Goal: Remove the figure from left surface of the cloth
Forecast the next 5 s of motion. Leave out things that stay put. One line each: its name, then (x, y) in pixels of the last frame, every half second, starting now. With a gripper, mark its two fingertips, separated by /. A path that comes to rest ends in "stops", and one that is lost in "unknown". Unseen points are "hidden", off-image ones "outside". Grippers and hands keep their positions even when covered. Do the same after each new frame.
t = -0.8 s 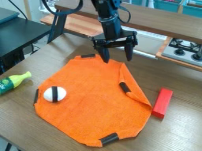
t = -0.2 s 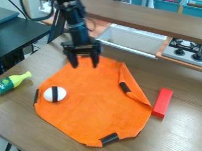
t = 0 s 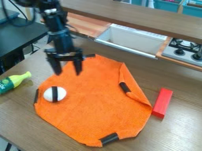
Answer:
white egg-shaped figure with black band: (55, 94) (55, 94) (55, 94) (55, 94) (55, 92) (49, 75) (41, 65) (40, 64) (39, 61) (39, 64) (39, 64)
black robot gripper: (58, 75)/(78, 75) (37, 84)/(54, 90) (37, 89)/(54, 97) (42, 92)/(56, 100) (45, 93)/(56, 99) (38, 77)/(50, 81) (33, 68)/(45, 68) (32, 67)/(45, 65) (31, 64)/(45, 62) (30, 66)/(45, 63) (27, 63)/(45, 58)

